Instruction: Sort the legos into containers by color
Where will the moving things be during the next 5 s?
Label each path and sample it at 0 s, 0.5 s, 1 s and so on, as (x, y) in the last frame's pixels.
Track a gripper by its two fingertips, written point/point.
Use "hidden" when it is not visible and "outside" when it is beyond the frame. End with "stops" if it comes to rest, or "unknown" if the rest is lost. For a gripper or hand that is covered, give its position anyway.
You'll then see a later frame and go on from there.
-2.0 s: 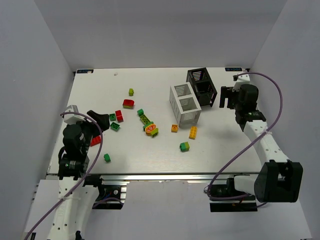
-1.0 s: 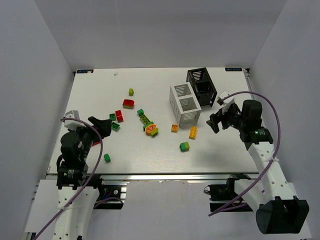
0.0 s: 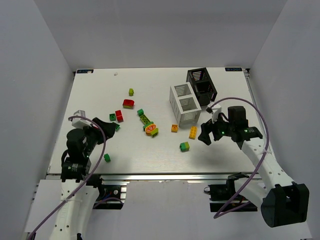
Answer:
long yellow brick: (193, 133) (193, 133) (193, 133) (193, 133) (194, 132) (196, 129) (200, 116) (205, 77) (199, 66) (198, 67) hidden
robot's left gripper: (106, 128)/(115, 123) (107, 130)/(116, 125) (107, 131)/(116, 125) (106, 131)/(116, 126) (106, 131)/(116, 126) (107, 130)/(116, 124) (108, 127)/(117, 121) (109, 126)/(118, 121) (109, 129)/(117, 123) (109, 129)/(118, 123) (113, 125)/(116, 123)
robot's right gripper: (198, 138)/(208, 129) (199, 132)/(209, 129) (191, 135)/(203, 136) (186, 134)/(198, 135) (191, 134)/(199, 134) (195, 134)/(201, 133) (198, 124)/(203, 120) (205, 79)/(210, 76) (198, 70)/(202, 69) (197, 71)/(203, 68) (192, 77)/(202, 70)

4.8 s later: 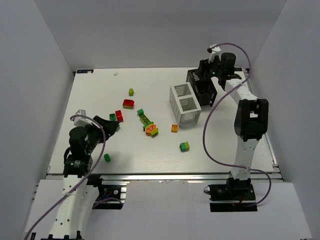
robot's left gripper: (110, 128)/(118, 122) (113, 124)/(114, 123) (128, 130)/(138, 125) (139, 130)/(150, 126) (143, 129)/(154, 125) (145, 130)/(159, 125) (143, 129)/(157, 125) (141, 128)/(155, 124) (143, 127)/(155, 123) (143, 128)/(155, 122) (141, 131)/(154, 125)
robot's right gripper: (195, 72)/(204, 69) (193, 85)/(198, 74) (193, 114)/(197, 102) (194, 130)/(197, 117) (196, 137)/(200, 124) stops

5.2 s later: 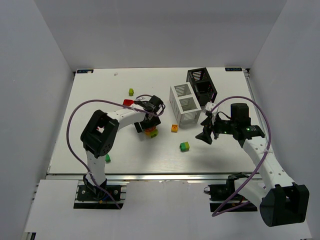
rounded orange printed brick: (150, 130) (150, 130) (154, 133) (164, 124) (167, 123) (167, 123) (168, 121) (178, 119) (208, 107) stops
lime green brick: (154, 134) (153, 134) (158, 137) (168, 128) (171, 127) (171, 126) (172, 125) (183, 124) (211, 113) stops
robot's left gripper: (142, 131)/(154, 126) (142, 130)/(153, 126) (148, 132)/(159, 127) (160, 125)/(169, 117) (164, 124)/(172, 116) (165, 123)/(173, 114) (164, 121)/(172, 112) (167, 105)/(175, 97) (177, 90)/(188, 84) (181, 92)/(191, 87) (182, 89)/(193, 83)
robot's right gripper: (195, 136)/(200, 124) (195, 136)/(200, 124) (186, 137)/(190, 129) (168, 127)/(175, 125) (165, 123)/(174, 122) (166, 121)/(171, 121) (167, 120)/(171, 120) (178, 119)/(182, 118) (207, 107)/(212, 106) stops

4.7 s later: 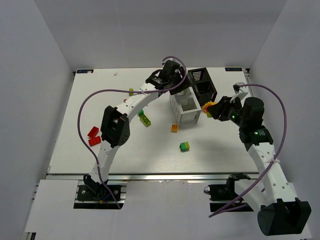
rounded orange printed brick: (209, 107) (208, 108) (204, 111) (196, 116) (191, 115) (186, 111) (184, 109) (182, 109) (182, 109) (182, 113) (182, 118)
lime green brick: (211, 113) (210, 114) (207, 117) (200, 122) (195, 121) (190, 118) (188, 115) (186, 115) (186, 115) (187, 119) (187, 124)
robot's left gripper: (181, 90)/(192, 85) (181, 89)/(192, 83) (180, 89)/(189, 84) (169, 111)/(179, 108) (170, 119)/(175, 124) (177, 121)/(180, 130) (181, 117)/(185, 124) (184, 114)/(188, 120) (187, 114)/(187, 116) (187, 119)/(188, 122) (185, 124)/(187, 127)
robot's right gripper: (207, 107)/(212, 107) (207, 108)/(212, 107) (206, 108)/(210, 108) (194, 119)/(196, 115) (190, 116)/(191, 113) (187, 112)/(187, 110) (183, 109)/(184, 107) (182, 109)/(182, 107) (181, 109)/(182, 107) (181, 114)/(182, 109) (181, 120)/(182, 113)

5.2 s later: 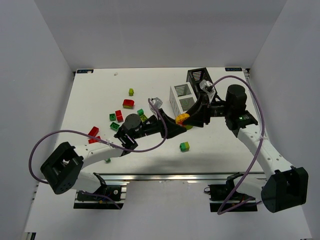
rounded orange printed brick: (182, 119) (181, 119) (181, 117) (180, 115) (179, 113) (179, 111) (189, 87) (199, 64) (202, 74) (202, 74) hidden
lime green brick: (187, 126) (187, 126) (186, 123) (186, 121) (185, 119) (185, 117) (186, 121) (180, 122) (169, 120) stops
robot's left gripper: (184, 126)/(186, 129) (184, 125)/(185, 129) (183, 123)/(185, 126) (183, 121)/(185, 125) (183, 120)/(184, 122) (182, 117)/(184, 120) (183, 121)/(185, 123) (177, 122)/(179, 124) (165, 121)/(169, 122) stops
robot's right gripper: (182, 122)/(181, 117) (181, 120)/(180, 116) (180, 116)/(179, 112) (180, 113)/(179, 111) (180, 111)/(179, 109) (180, 107)/(179, 106) (189, 85)/(190, 85) (198, 62)/(202, 60) (201, 73)/(205, 71) (199, 74)/(204, 72) (197, 74)/(205, 70)

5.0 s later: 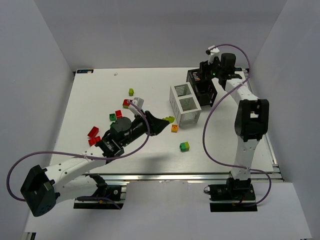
lime green brick: (169, 120) (167, 119) (168, 91) (170, 97) (170, 98) (170, 99) (170, 100) (171, 99) (173, 99) (185, 102) (186, 105)
robot's left gripper: (165, 120)/(169, 121) (163, 119)/(168, 119) (164, 93)/(169, 91) (168, 98)/(173, 96) (167, 98)/(173, 96) (167, 100)/(172, 99) (167, 100)/(172, 98) (167, 100)/(172, 99) (167, 100)/(172, 99) (183, 103)/(188, 102) (182, 102)/(191, 100)
robot's right gripper: (197, 74)/(205, 70) (197, 82)/(205, 72) (203, 89)/(203, 89) (190, 87)/(190, 87) (189, 93)/(189, 93) (189, 94)/(189, 94) (189, 94)/(189, 94) (189, 95)/(189, 95) (190, 93)/(197, 85) (199, 92)/(206, 85) (199, 94)/(206, 87)

